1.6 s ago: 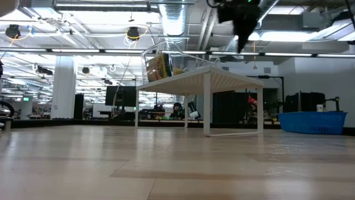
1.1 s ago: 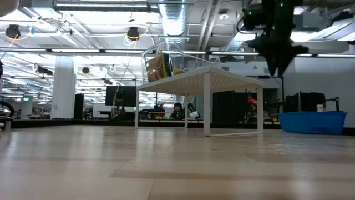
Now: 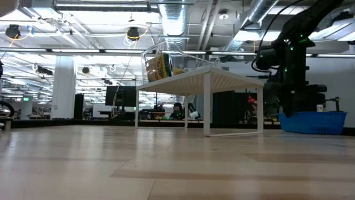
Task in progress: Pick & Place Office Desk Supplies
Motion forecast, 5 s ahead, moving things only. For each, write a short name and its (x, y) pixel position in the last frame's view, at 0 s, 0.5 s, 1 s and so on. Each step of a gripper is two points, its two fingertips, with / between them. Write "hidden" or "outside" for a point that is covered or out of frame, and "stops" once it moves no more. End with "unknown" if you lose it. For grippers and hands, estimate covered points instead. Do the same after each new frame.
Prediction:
blue plastic basket: (312, 122) (297, 96) (282, 70) (249, 54) (237, 59) (236, 64) (234, 66) stops
robot's right gripper: (287, 117)/(295, 117) (292, 120)/(292, 120) (273, 71)/(273, 71) (243, 47)/(243, 47) (229, 55)/(229, 55) (229, 61)/(229, 61) (223, 61)/(224, 61) (212, 60)/(216, 62) (222, 24)/(226, 28) outside outside

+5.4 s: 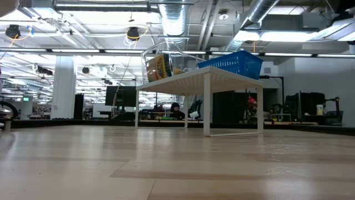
orange plastic basket: hidden hidden hidden hidden hidden hidden (354, 107) (330, 65) (277, 36) (228, 36) (203, 40)
robot's right gripper: outside outside outside outside outside outside outside outside (248, 14)/(248, 14) (208, 26)/(208, 26) (194, 34)/(194, 34)

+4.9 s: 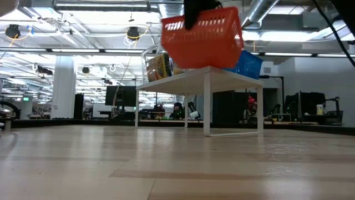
orange plastic basket: (202, 39) (204, 42) (201, 47) (197, 51) (197, 57) (197, 57) (198, 57) (200, 58) (202, 59) stops
robot's right gripper: (190, 33)/(190, 33) (191, 32)/(191, 32) (189, 39)/(189, 39) (183, 43)/(185, 44) (180, 43)/(184, 46) (165, 30)/(169, 33) (167, 53)/(167, 53) (171, 57)/(171, 57) (163, 49)/(163, 49) (203, 25)/(203, 25) (257, 52)/(257, 52)

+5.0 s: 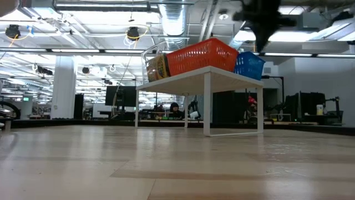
robot's left gripper: outside outside outside outside (83, 22)/(81, 18) (91, 32)/(91, 31) (90, 51)/(89, 50) (95, 60)/(94, 59) (95, 70)/(95, 69) stops
robot's right gripper: (257, 52)/(257, 52) (261, 70)/(261, 70) (263, 65)/(263, 65) (257, 24)/(257, 24) (246, 19)/(246, 19) (233, 12)/(233, 12) (234, 5)/(234, 5) (231, 10)/(231, 10) (249, 11)/(249, 11) (280, 20)/(280, 20) (284, 41)/(284, 42)

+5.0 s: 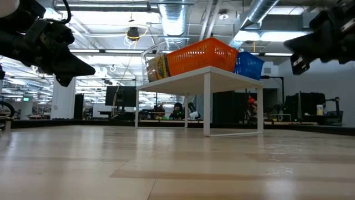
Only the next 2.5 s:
robot's right gripper: (284, 41)/(284, 42) (280, 49)/(279, 49) stops

